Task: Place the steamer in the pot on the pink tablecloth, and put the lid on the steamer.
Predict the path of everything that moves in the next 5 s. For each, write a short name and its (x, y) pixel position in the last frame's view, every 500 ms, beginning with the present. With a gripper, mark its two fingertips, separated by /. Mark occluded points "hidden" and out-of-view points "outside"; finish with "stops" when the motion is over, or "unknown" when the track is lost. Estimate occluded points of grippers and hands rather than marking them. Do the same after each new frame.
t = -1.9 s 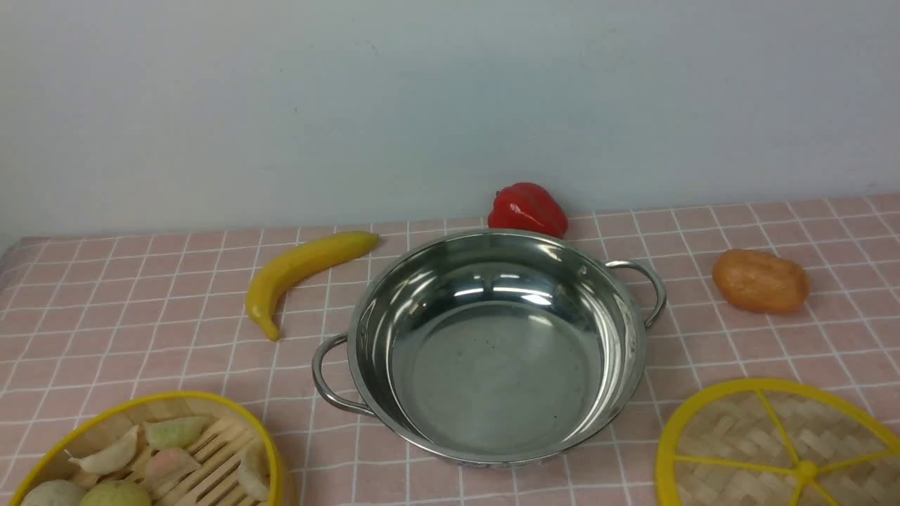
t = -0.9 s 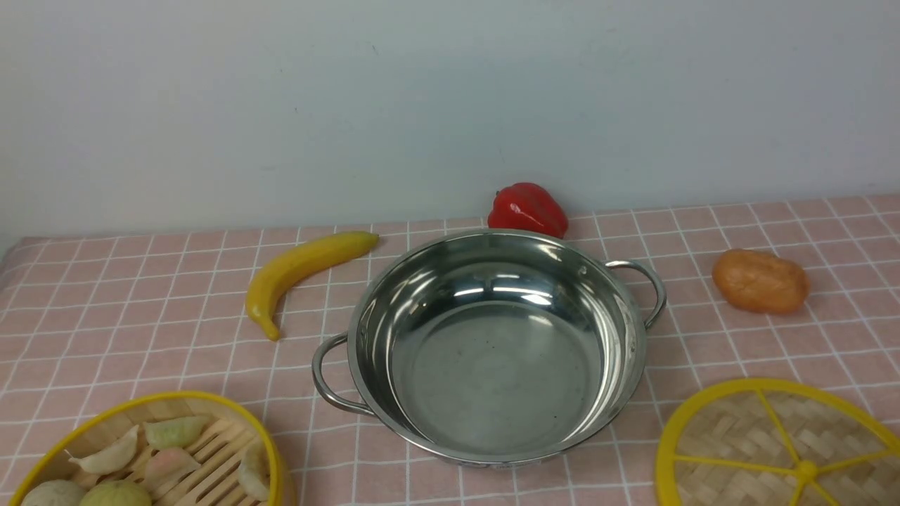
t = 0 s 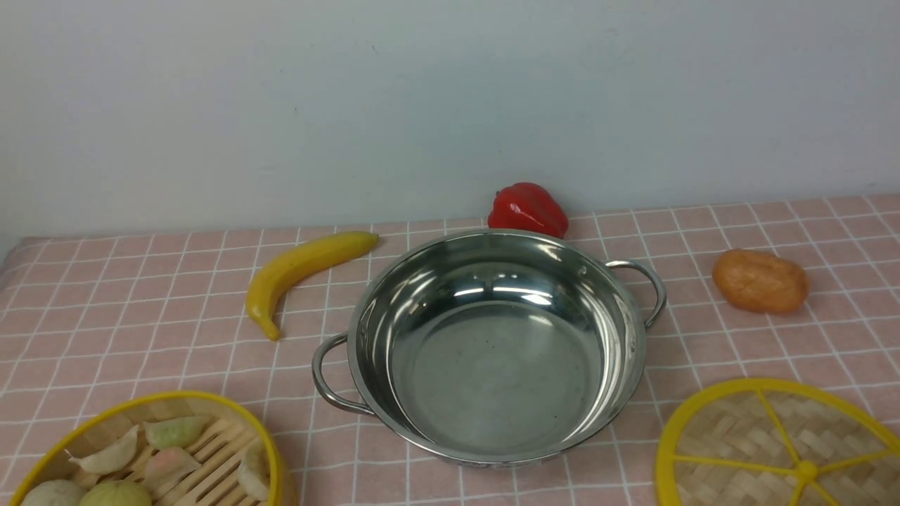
bamboo steamer basket with dumplings: (148, 491) (148, 491) (148, 491) (148, 491) (146, 491) (108, 429) (96, 316) (395, 282) (467, 312) (480, 330) (488, 342)
robot's left gripper: outside outside outside outside outside outside (148, 375)/(156, 381) (396, 356)/(398, 367) (486, 375)/(488, 384) (505, 380)/(513, 399) (469, 263)/(499, 307)

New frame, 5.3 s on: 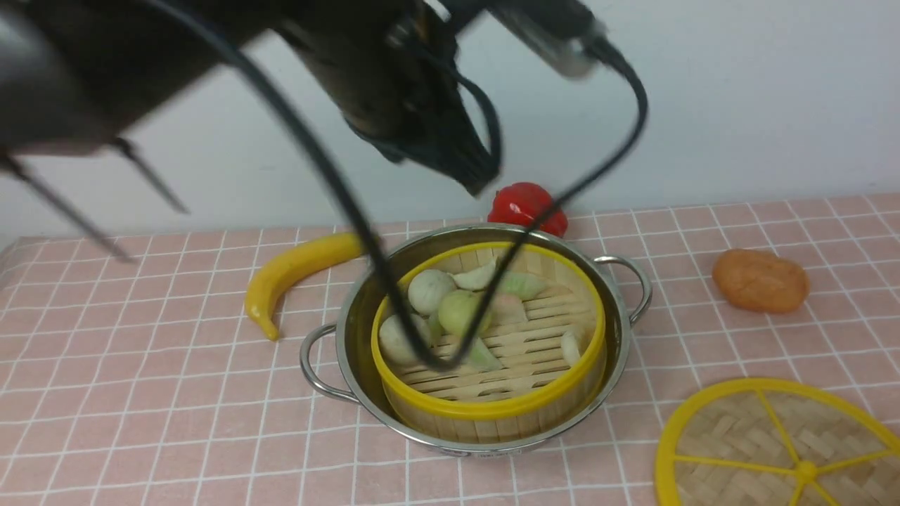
robot's left gripper: (413, 133)/(414, 133) (386, 92)/(387, 92) (206, 62)/(210, 64) (48, 451)/(55, 451) outside outside outside outside stops
robot's right gripper: outside outside outside outside outside outside outside outside outside (859, 450)/(889, 441) (802, 463)/(836, 448)

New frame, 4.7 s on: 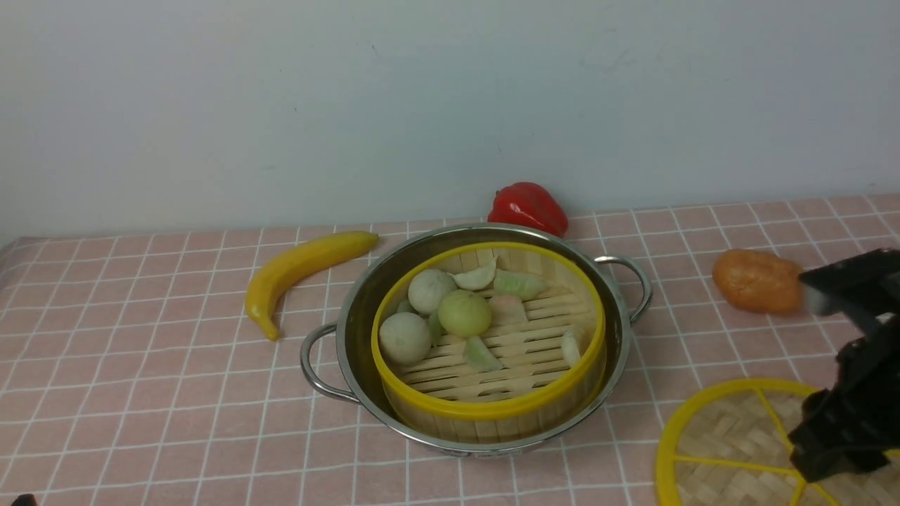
woven lid with yellow rim: (797, 474) (798, 473) (768, 449) (611, 335) (502, 264) (479, 261) (479, 263) (478, 265) (483, 275) (490, 291) (498, 300)
robot's right gripper: (813, 472)/(847, 459) (799, 479)/(833, 464) (809, 452)/(828, 448) (624, 255)/(634, 239) (500, 231)/(507, 215) (501, 205)/(511, 192) (545, 254)/(556, 240) (491, 259)/(500, 245) (488, 246)/(499, 232) (489, 258)/(500, 245) (504, 277)/(515, 264)

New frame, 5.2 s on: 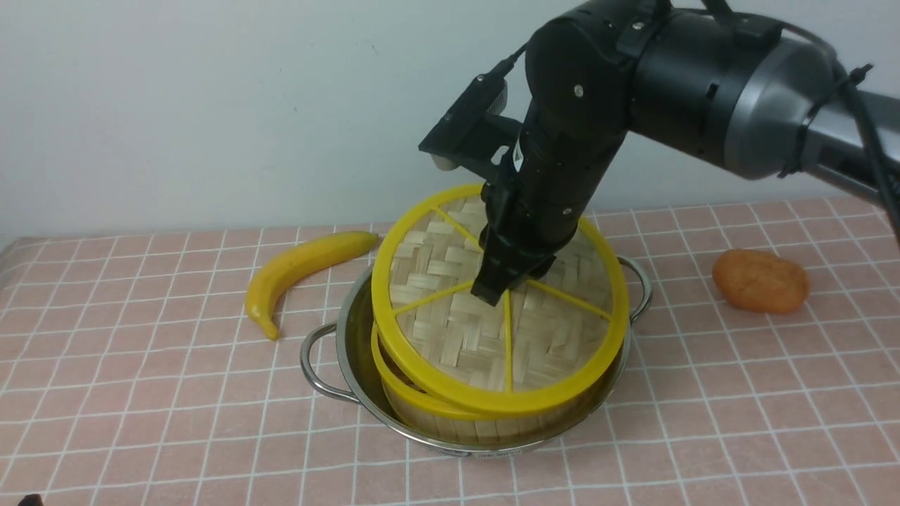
woven lid with yellow rim: (501, 299) (494, 299) (485, 290) (484, 292) (484, 265) (491, 297) (488, 310) (485, 314) (483, 313) (482, 308) (476, 302)
robot's right gripper: (508, 275)/(518, 261) (502, 275)/(512, 261) (494, 266)/(504, 252) (486, 268)/(495, 253) (485, 264)/(494, 249) (499, 276)/(508, 262) (490, 278)/(497, 263) (483, 291)/(489, 276) (482, 288)/(487, 272) (486, 277)/(487, 261) (476, 280)/(476, 263)

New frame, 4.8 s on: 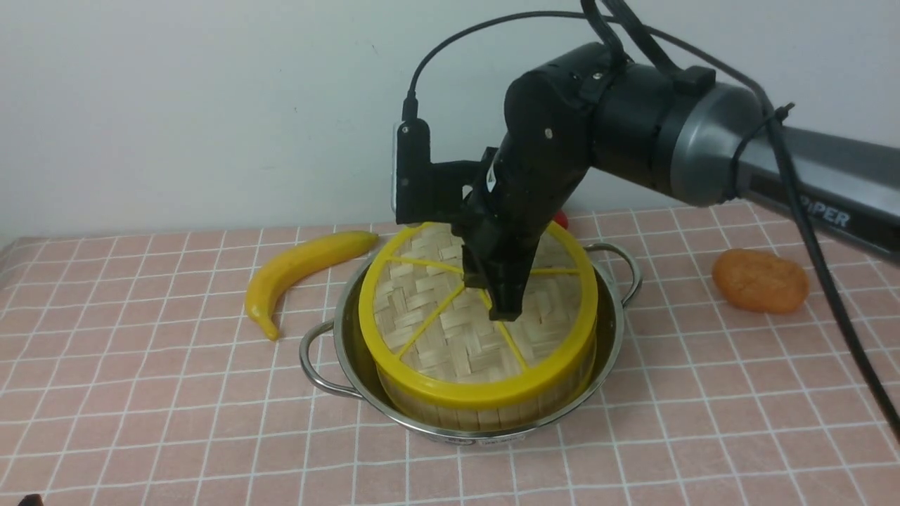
woven lid with yellow rim: (478, 308) (471, 290) (477, 287) (478, 294) (475, 302) stops
robot's right gripper: (478, 277)/(478, 261) (472, 261)/(475, 245) (480, 261)/(486, 245) (479, 264)/(485, 249) (472, 272)/(478, 258) (475, 274)/(483, 260) (477, 190)/(478, 189) (440, 128)/(441, 127) (505, 184)/(509, 182) (870, 295)/(887, 289) outside

